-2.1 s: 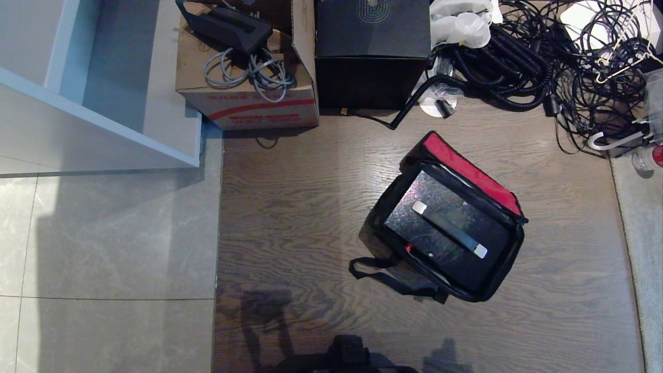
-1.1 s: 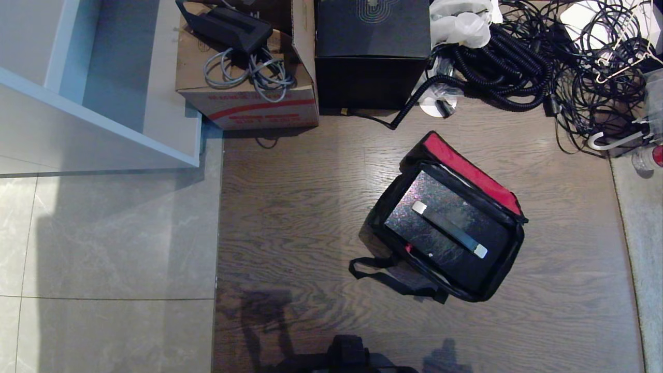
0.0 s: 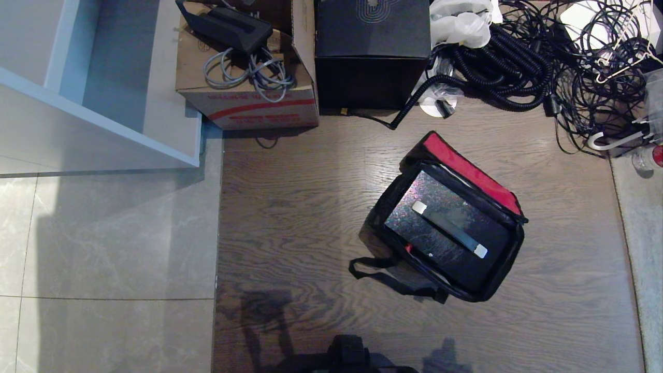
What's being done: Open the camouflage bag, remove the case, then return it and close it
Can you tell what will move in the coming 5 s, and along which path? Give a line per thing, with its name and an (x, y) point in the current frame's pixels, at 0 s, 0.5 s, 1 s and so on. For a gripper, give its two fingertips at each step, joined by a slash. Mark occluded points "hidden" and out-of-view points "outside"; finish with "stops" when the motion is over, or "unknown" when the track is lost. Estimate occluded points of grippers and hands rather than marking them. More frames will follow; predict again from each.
black case with handle: (444, 230) (444, 230) (444, 230) (444, 230) (437, 240) stops
dark fabric bag with red lid: (443, 221) (443, 221) (443, 221) (443, 221) (435, 231) stops
robot's right gripper: outside outside outside outside outside outside outside outside outside (549, 258)/(550, 257) (466, 249)/(478, 241)

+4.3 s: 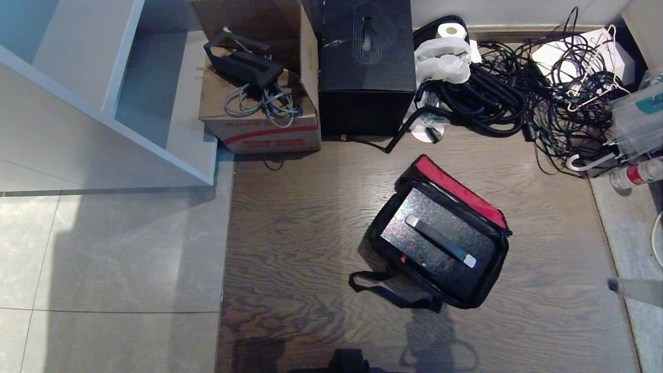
black case with handle: (435, 243) (435, 243) (435, 243) (435, 243) (435, 243) (437, 236) (439, 228) (439, 227) stops
dark fabric bag with red lid: (433, 235) (433, 235) (433, 235) (433, 235) (433, 235) (435, 230) (437, 224) stops
robot's right gripper: (603, 288)/(604, 288) (501, 250)/(502, 250) (434, 249)/(453, 233) (440, 250)/(463, 221) (429, 254)/(454, 224) (434, 243)/(459, 213) (437, 222)/(466, 193) (444, 231)/(473, 202) (453, 222)/(486, 199) (452, 226)/(485, 207) (456, 231)/(488, 213)

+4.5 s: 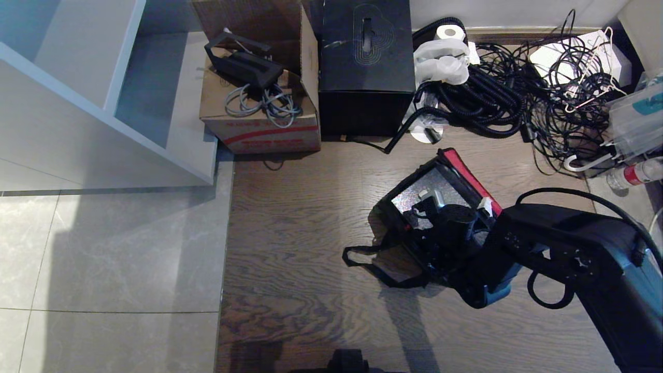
black case with handle: (441, 223) (441, 223) (441, 223) (441, 223) (439, 225) (453, 216) (459, 207) (456, 208) (439, 218) (429, 222) (438, 216)
robot's right gripper: (452, 226)/(485, 207) (456, 231)/(487, 213) (461, 230)/(481, 219) (461, 226)/(465, 224) (460, 214)/(464, 212) (476, 195)/(481, 193) (489, 182)/(494, 179) (488, 184)/(493, 182) (464, 200)/(469, 199) (453, 209)/(457, 208) (465, 198)/(470, 196)

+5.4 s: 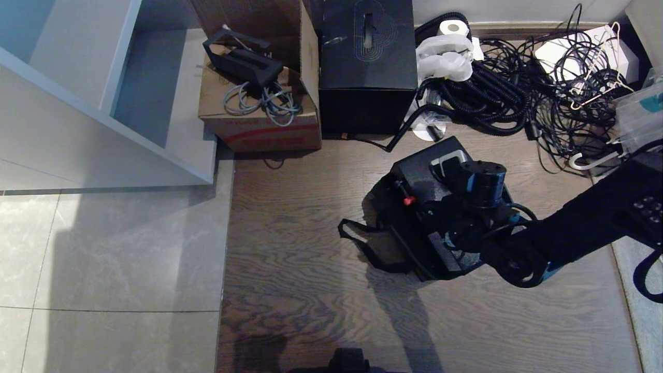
black case with handle: (450, 208) (478, 188) (522, 167) (526, 170) (508, 184) (474, 192) (481, 194) stops
dark fabric bag with red lid: (432, 217) (435, 215) (434, 214) (435, 213) (431, 213) (398, 220) stops
robot's right gripper: (478, 184)/(483, 182) (505, 162)/(511, 160) (562, 138)/(569, 136) (573, 142)/(580, 140) (534, 163)/(539, 162) (499, 175)/(503, 173) (513, 179)/(518, 178) (502, 207)/(524, 198) (481, 239)/(512, 225) (548, 249)/(549, 248) outside

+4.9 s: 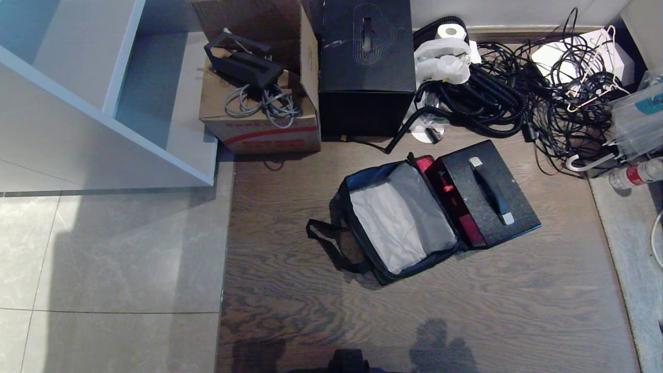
robot's right gripper: (661, 329)/(662, 329) outside outside outside outside outside outside outside (561, 245)/(562, 245) (483, 190)/(494, 189) (485, 187)/(516, 176)

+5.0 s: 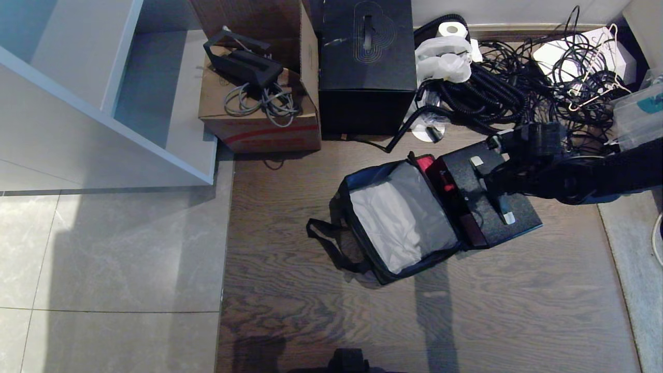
black case with handle: (483, 196) (483, 196) (483, 196) (483, 195) (484, 195) (482, 195) (480, 196) (498, 183) (511, 164) (496, 167) (476, 177)
robot's right gripper: (485, 187)/(516, 176) (484, 195)/(521, 178) (482, 191)/(519, 172) (503, 189)/(542, 171) (505, 193)/(543, 179) (513, 188)/(526, 184) (519, 188)/(523, 186) (534, 165)/(538, 163) (565, 139)/(572, 136) (545, 136)/(552, 133) (505, 144)/(511, 140)

